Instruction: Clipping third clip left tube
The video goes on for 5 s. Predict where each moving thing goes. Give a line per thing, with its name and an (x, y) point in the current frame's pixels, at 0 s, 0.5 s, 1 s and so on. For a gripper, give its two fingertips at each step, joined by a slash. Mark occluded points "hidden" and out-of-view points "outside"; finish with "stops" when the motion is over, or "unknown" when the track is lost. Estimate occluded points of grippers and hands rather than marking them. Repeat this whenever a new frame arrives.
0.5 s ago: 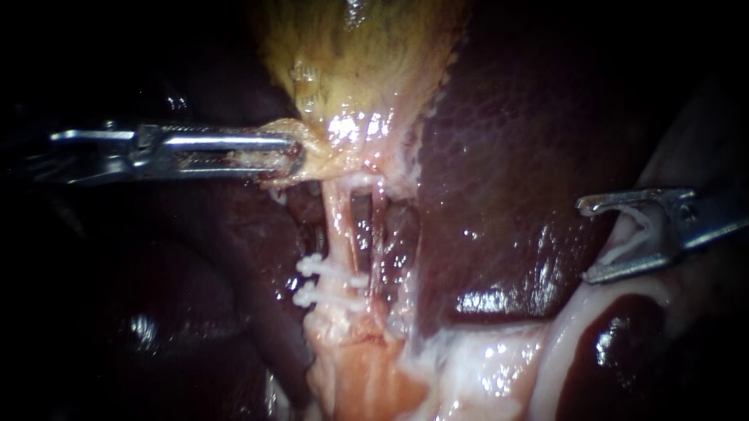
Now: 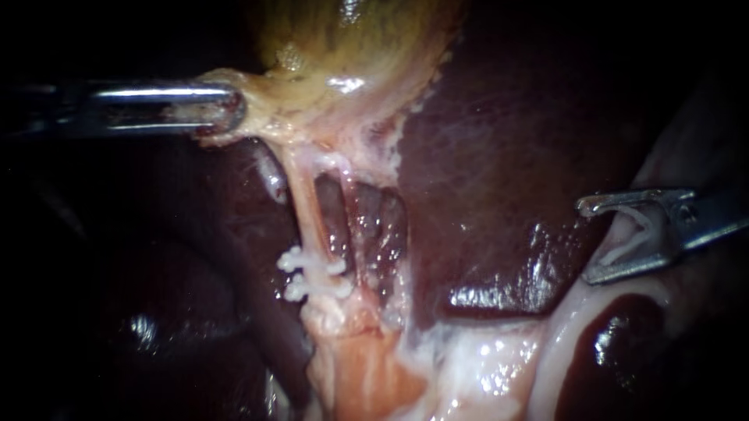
white surgical clip: (625, 237) (551, 235) (477, 232) (403, 229) (371, 228) (349, 224) (308, 217) (297, 210) (299, 203) (294, 194) (293, 193)
right gripper: (578, 205)/(585, 278) (502, 201)/(505, 277) (427, 198)/(424, 276) (351, 194)/(344, 275) (326, 196)/(316, 268) (310, 197)/(299, 260) (271, 192)/(257, 252) (253, 178)/(236, 241) (252, 184)/(241, 227) (247, 189)/(245, 208) (245, 188)/(243, 207)

